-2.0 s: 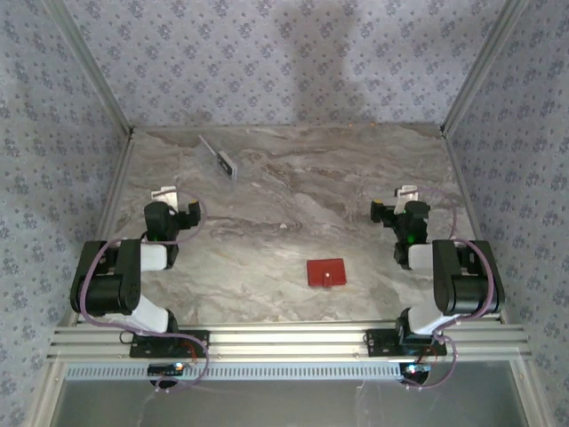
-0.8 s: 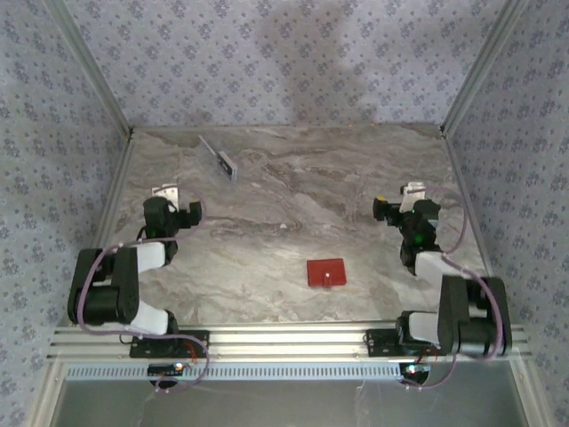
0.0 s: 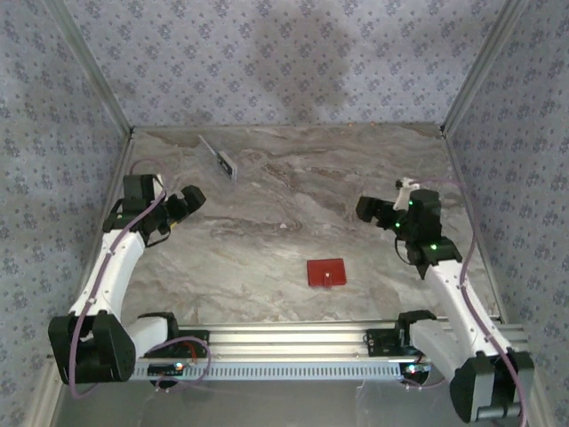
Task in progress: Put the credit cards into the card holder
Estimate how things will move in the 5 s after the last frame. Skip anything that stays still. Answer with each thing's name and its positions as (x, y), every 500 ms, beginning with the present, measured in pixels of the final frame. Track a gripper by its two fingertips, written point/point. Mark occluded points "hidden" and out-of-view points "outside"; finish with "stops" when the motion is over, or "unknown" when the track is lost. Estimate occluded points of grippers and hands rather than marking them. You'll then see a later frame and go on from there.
clear acrylic stand with cards: (218, 162) (218, 162) (218, 162) (218, 162) (220, 164) (245, 184) (253, 187) (253, 187) (247, 190) (286, 189) (306, 188)
robot's left gripper: (179, 217)/(201, 198) (212, 168)/(240, 156) (209, 166)/(239, 159) (218, 167)/(246, 160) (234, 184)/(260, 181) (257, 215)/(285, 217) (225, 195)/(258, 190) (194, 232)/(222, 218) (194, 242)/(222, 228) (200, 238)/(227, 224) (218, 235)/(243, 223)
robot's right gripper: (361, 200)/(388, 206) (338, 214)/(367, 214) (339, 214)/(369, 213) (333, 217)/(361, 216) (329, 219)/(355, 218) (327, 217)/(352, 217) (296, 209)/(311, 207) (266, 193)/(275, 191) (268, 196)/(268, 196) (308, 198)/(308, 198) (318, 196)/(326, 198)

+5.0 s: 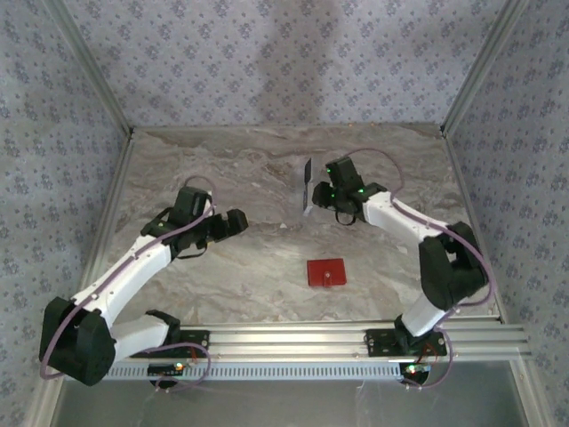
red card holder wallet: (326, 272) (326, 272) (324, 272) (290, 268) (271, 266) (272, 267) (273, 267) (273, 267) (272, 267) (273, 273) (273, 273)
robot's left gripper: (218, 235)/(244, 223) (244, 237)/(270, 234) (250, 240)/(276, 238) (240, 260)/(264, 253) (244, 255)/(264, 251) (256, 258)/(269, 255) (258, 271)/(266, 269) (250, 251)/(264, 248) (254, 264)/(264, 262) (257, 276)/(265, 273) (249, 272)/(263, 268)
robot's right gripper: (318, 195)/(327, 198) (332, 236)/(346, 237) (330, 277)/(345, 278) (291, 270)/(304, 264) (293, 264)/(305, 259) (287, 275)/(296, 271) (286, 277)/(297, 274) (284, 272)/(297, 273) (286, 267)/(297, 268) (279, 259)/(289, 259) (285, 266)/(297, 266)

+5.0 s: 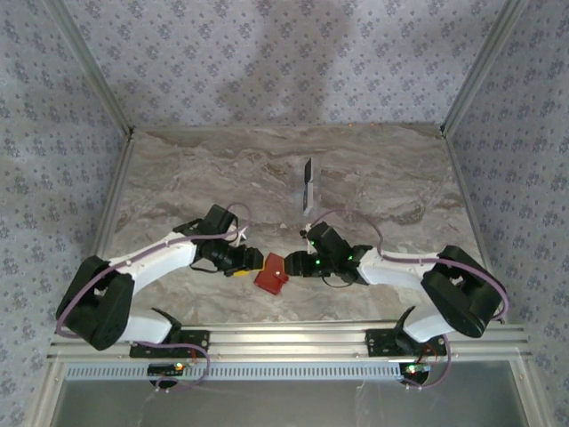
red card holder wallet: (273, 273) (276, 275) (274, 273) (274, 270) (274, 261) (276, 269) (276, 272) (278, 272) (288, 273) (288, 272) (281, 270)
robot's left gripper: (250, 272)/(263, 268) (260, 281)/(269, 279) (263, 286)/(266, 284) (265, 279)/(265, 278) (268, 272)/(268, 272) (271, 277)/(271, 277) (269, 280)/(270, 280) (266, 280)/(266, 280) (257, 287)/(257, 286) (264, 270)/(275, 264) (266, 269)/(274, 264)
robot's right gripper: (285, 266)/(297, 267) (284, 271)/(293, 272) (280, 266)/(285, 266) (279, 265)/(290, 265) (278, 265)/(288, 263) (276, 264)/(285, 261) (276, 268)/(282, 266) (285, 267)/(285, 267) (302, 264)/(302, 263) (288, 261)/(289, 261) (284, 256)/(284, 256)

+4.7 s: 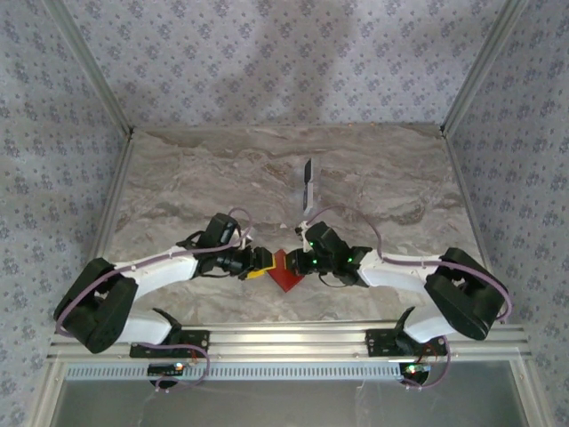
red card holder wallet: (284, 270) (279, 269) (273, 269) (268, 268) (266, 272) (268, 276) (268, 274) (268, 277) (269, 277) (272, 275) (275, 274)
robot's left gripper: (264, 271)/(275, 265) (262, 269)/(273, 262) (264, 259)/(267, 258) (254, 261)/(255, 261) (257, 264)/(258, 264) (259, 266)/(260, 266) (261, 265)/(261, 265) (259, 269)/(259, 269) (261, 267)/(263, 267) (264, 264)/(265, 263) (263, 266)/(267, 264)
robot's right gripper: (286, 261)/(286, 261) (282, 256)/(283, 256) (279, 256)/(279, 257) (292, 257)/(292, 257) (276, 269)/(284, 266) (265, 273)/(273, 269) (274, 267)/(274, 267) (302, 265)/(302, 265) (292, 261)/(294, 260) (278, 274)/(291, 269) (289, 265)/(289, 265)

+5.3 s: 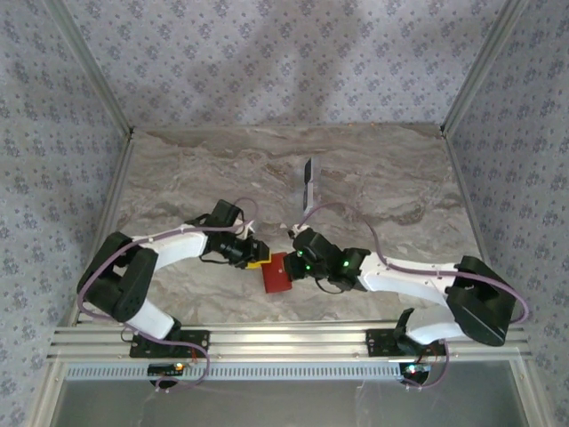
red card holder wallet: (276, 272) (291, 272) (289, 277) (297, 273) (306, 274) (314, 275) (309, 274) (291, 275) (291, 278) (300, 276) (304, 275)
robot's left gripper: (264, 263)/(271, 260) (267, 260)/(276, 256) (267, 263)/(275, 259) (267, 264)/(276, 259) (275, 268)/(282, 265) (276, 266)/(284, 261) (276, 263)/(285, 259) (275, 265)/(284, 261) (272, 267)/(281, 263) (272, 269)/(280, 264) (278, 273)/(286, 269)
robot's right gripper: (286, 262)/(286, 261) (288, 256)/(288, 256) (295, 256)/(295, 256) (330, 262)/(330, 263) (339, 271)/(339, 271) (335, 269)/(335, 269) (318, 262)/(319, 262) (298, 258)/(298, 258) (291, 261)/(291, 261) (319, 261)/(319, 261) (329, 265)/(329, 265)

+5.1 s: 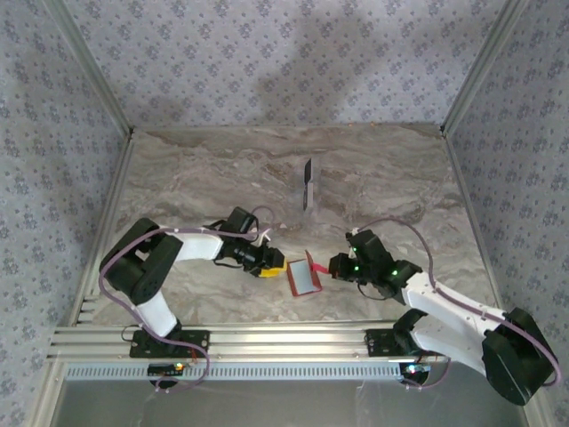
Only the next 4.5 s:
robot's left gripper: (279, 273)/(286, 269) (286, 271)/(292, 268) (285, 270)/(294, 267) (292, 265)/(296, 264) (294, 264)/(295, 264) (292, 266)/(292, 266) (291, 265)/(292, 265) (292, 266)/(292, 266) (288, 267)/(288, 267) (284, 267)/(284, 267)
robot's right gripper: (330, 266)/(330, 266) (336, 269)/(336, 269) (344, 270)/(345, 270) (347, 270)/(347, 270) (344, 269)/(352, 271) (314, 255)/(329, 254) (295, 279)/(316, 277) (299, 281)/(316, 280) (310, 275)/(324, 274) (319, 265)/(335, 266)

